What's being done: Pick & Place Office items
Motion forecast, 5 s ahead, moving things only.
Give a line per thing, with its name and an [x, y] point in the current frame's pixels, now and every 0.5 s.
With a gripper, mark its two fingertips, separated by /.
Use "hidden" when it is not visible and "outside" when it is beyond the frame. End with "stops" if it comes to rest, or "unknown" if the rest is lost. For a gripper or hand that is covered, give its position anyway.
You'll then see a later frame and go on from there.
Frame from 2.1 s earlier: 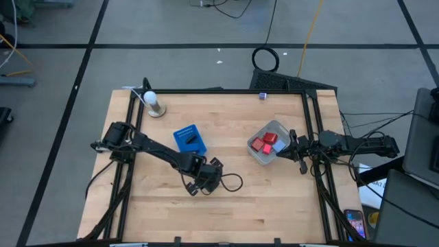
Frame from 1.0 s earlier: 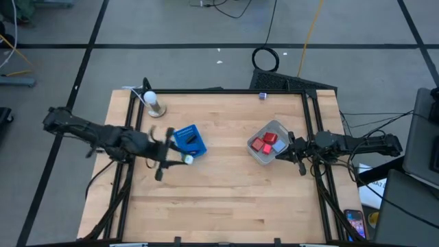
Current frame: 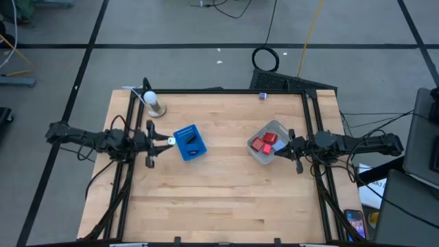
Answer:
small green cube: [171, 141] [180, 138] [197, 140] [212, 144] [217, 144] [221, 145] [224, 146] [224, 147] [224, 148] [224, 150] [229, 151]
robot's left gripper: [173, 139]/[173, 145] [178, 135]/[178, 142] [198, 135]/[198, 142] [216, 141]/[215, 148] [218, 139]/[217, 146] [226, 143]/[224, 149] [226, 143]/[225, 150] [227, 144]/[225, 150] [227, 145]/[225, 151] [227, 146]/[225, 153] [225, 141]/[220, 158]
robot's right gripper: [275, 152]/[275, 152] [274, 153]/[274, 153] [271, 146]/[271, 146] [265, 150]/[265, 150] [249, 155]/[253, 144] [237, 157]/[243, 147] [226, 153]/[231, 144] [225, 148]/[229, 140] [226, 147]/[228, 143] [226, 150]/[228, 146] [229, 148]/[231, 143]

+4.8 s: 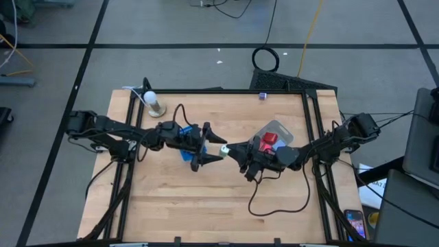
small green cube: [224, 151] [238, 152] [267, 146] [285, 144] [285, 148] [285, 148] [285, 139] [275, 134] [272, 138] [270, 140] hidden
robot's left gripper: [227, 142]/[224, 157] [213, 137]/[207, 154] [187, 142]/[186, 147] [180, 145]/[180, 146] stops
robot's right gripper: [226, 150]/[228, 146] [239, 151]/[242, 146] [268, 148]/[270, 140] [287, 148]/[287, 139] [287, 150]/[287, 143] [286, 154]/[285, 146] [289, 140]/[290, 133] [278, 136]/[280, 129] [274, 137]/[276, 131] [272, 142]/[274, 137] [271, 146]/[273, 139]

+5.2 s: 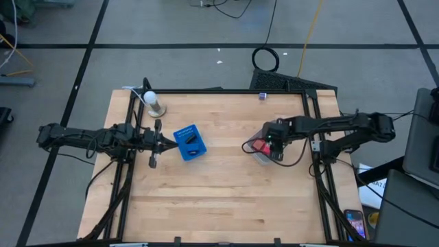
robot's left gripper: [179, 144]/[179, 145] [176, 137]/[176, 137] [161, 129]/[161, 129] [164, 128]/[164, 128] [170, 136]/[170, 136] [174, 138]/[174, 138] [173, 137]/[173, 137] [172, 136]/[172, 136] [173, 132]/[173, 132] stops
robot's right gripper: [270, 146]/[272, 138] [261, 138]/[262, 132] [272, 128]/[272, 128] [281, 129]/[281, 129] [278, 133]/[278, 133] [275, 135]/[275, 135] [276, 130]/[276, 130] stops

